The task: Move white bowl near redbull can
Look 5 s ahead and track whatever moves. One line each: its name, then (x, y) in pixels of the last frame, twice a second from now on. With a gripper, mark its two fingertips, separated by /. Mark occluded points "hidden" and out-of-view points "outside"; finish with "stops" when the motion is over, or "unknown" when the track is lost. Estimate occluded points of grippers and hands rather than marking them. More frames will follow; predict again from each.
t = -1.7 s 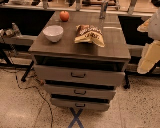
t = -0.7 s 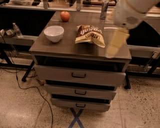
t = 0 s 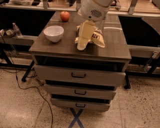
white bowl: (54, 34) (54, 34) (54, 34) (54, 34) (54, 34) (54, 34) (56, 34) (58, 30) (59, 19) (64, 9) (79, 1)
robot gripper: (80, 48)/(79, 13) (69, 49)/(70, 16) (58, 48)/(59, 18) (49, 47)/(51, 21) (46, 47)/(50, 23) (47, 44)/(50, 26) (51, 40)/(52, 32) (54, 35)/(54, 31) (55, 25)/(56, 22) (62, 16)/(62, 12) (77, 6)/(78, 2)

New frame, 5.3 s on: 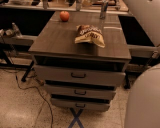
white bowl: (88, 0) hidden hidden (107, 0) (108, 4) (110, 10) (112, 16) (111, 15) (108, 13) (107, 14) (107, 16)
robot gripper: (86, 5)/(86, 1) outside outside (104, 5)/(104, 1) (106, 9)/(106, 6) (108, 16)/(109, 13) (111, 23)/(111, 19) (110, 22)/(110, 19) (107, 21)/(108, 17) (106, 22)/(107, 18) (106, 23)/(107, 20)

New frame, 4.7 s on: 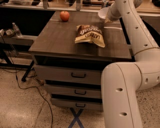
white bowl: (106, 15) (107, 16) (107, 18) (106, 20) stops
robot gripper: (106, 22)/(106, 19) (106, 24)/(107, 20) (106, 28)/(107, 16) (107, 32)/(107, 9) (107, 27)/(109, 7) (108, 19)/(109, 7) (110, 11)/(108, 9) (112, 14)/(111, 11) (114, 15)/(114, 13) outside outside

